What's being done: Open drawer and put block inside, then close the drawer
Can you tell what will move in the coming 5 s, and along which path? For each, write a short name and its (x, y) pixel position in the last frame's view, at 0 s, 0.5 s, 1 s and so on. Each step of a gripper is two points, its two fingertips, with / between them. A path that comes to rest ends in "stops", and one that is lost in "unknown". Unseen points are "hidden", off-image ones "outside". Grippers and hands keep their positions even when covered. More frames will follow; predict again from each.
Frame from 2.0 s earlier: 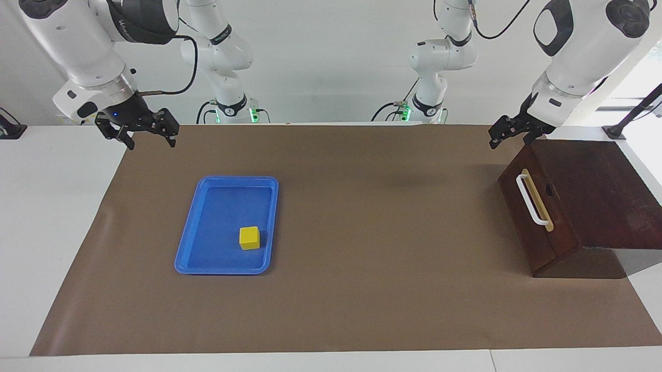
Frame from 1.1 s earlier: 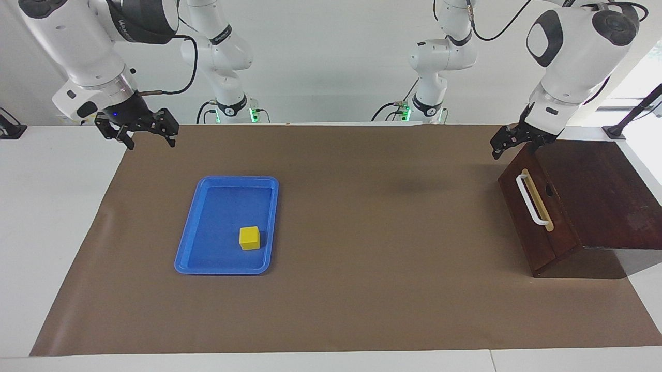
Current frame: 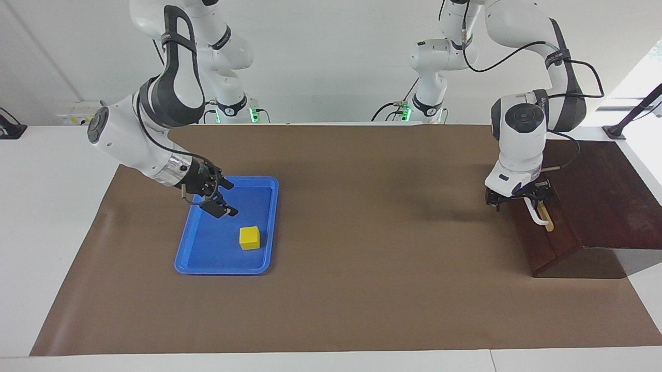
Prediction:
yellow block: (249, 238) (249, 238) (249, 238) (249, 238) (249, 238) (249, 238) (249, 239) (278, 223) (310, 206) (360, 195) (378, 191)
wooden drawer with white handle: (579, 203) (579, 203) (557, 203) (529, 203) stops
robot's left gripper: (500, 209)/(535, 205) (500, 211)/(534, 208) (459, 217)/(490, 211) (450, 215)/(480, 209) (455, 203)/(487, 194) (451, 178)/(477, 163) (444, 178)/(454, 154) (441, 177)/(441, 151) (461, 179)/(451, 152) (417, 190)/(402, 165) (415, 199)/(396, 174)
robot's right gripper: (231, 188)/(235, 212) (238, 203)/(238, 230) (240, 218)/(241, 245) (241, 228)/(242, 255) (243, 227)/(245, 254) (246, 227)/(248, 253) (250, 232)/(251, 248) (251, 228)/(251, 245) (310, 197)/(312, 216) (368, 184)/(371, 201) (376, 183)/(379, 200)

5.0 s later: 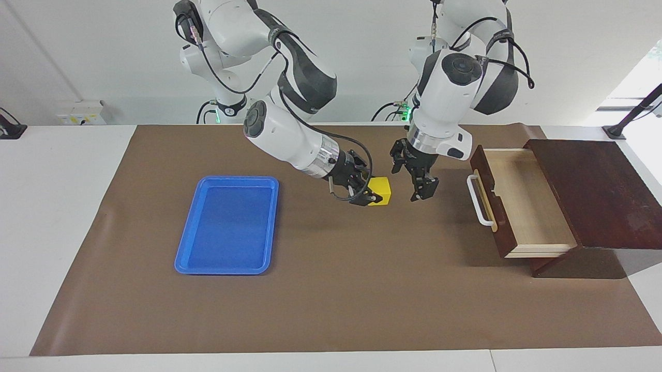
yellow block: (378, 191) (378, 191) (378, 190) (378, 189) (378, 187) (423, 173) (509, 171) (523, 186) (516, 190) stops
robot's left gripper: (415, 199)/(396, 174) (398, 199)/(383, 173) (389, 199)/(378, 173) (387, 198)/(380, 180) (388, 197)/(381, 179) (453, 173)/(443, 156) (540, 171)/(527, 155) (533, 191)/(525, 176) (524, 196)/(518, 182) (511, 188)/(505, 162) (486, 197)/(481, 171)
robot's right gripper: (376, 183)/(379, 200) (376, 183)/(379, 200) (376, 182)/(379, 199) (375, 181)/(378, 198) (375, 180)/(378, 198) (371, 176)/(374, 205) (327, 187)/(326, 219) (245, 174)/(248, 203) (189, 158)/(213, 174) (132, 143)/(169, 144) (126, 133)/(165, 133)

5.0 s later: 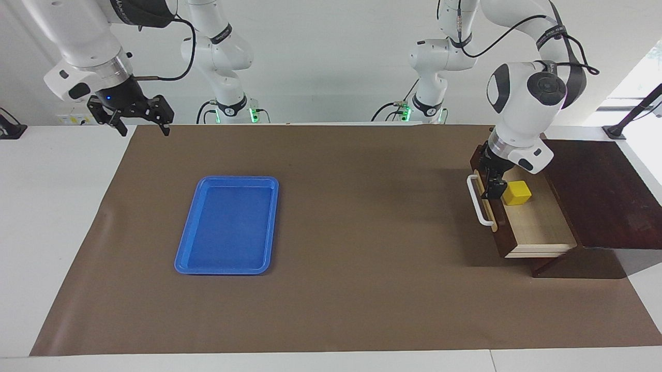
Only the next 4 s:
yellow block: (516, 192) (527, 192) (533, 192) hidden hidden hidden hidden hidden hidden
wooden drawer with white handle: (529, 203) (538, 203) (554, 203) (576, 203) stops
robot's left gripper: (486, 197)/(481, 171) (496, 204)/(489, 178) (531, 202)/(523, 176) (541, 200)/(533, 175) (538, 190)/(537, 165) (501, 144)/(526, 129) (485, 139)/(514, 132) (492, 139)/(522, 133) (483, 144)/(514, 139)

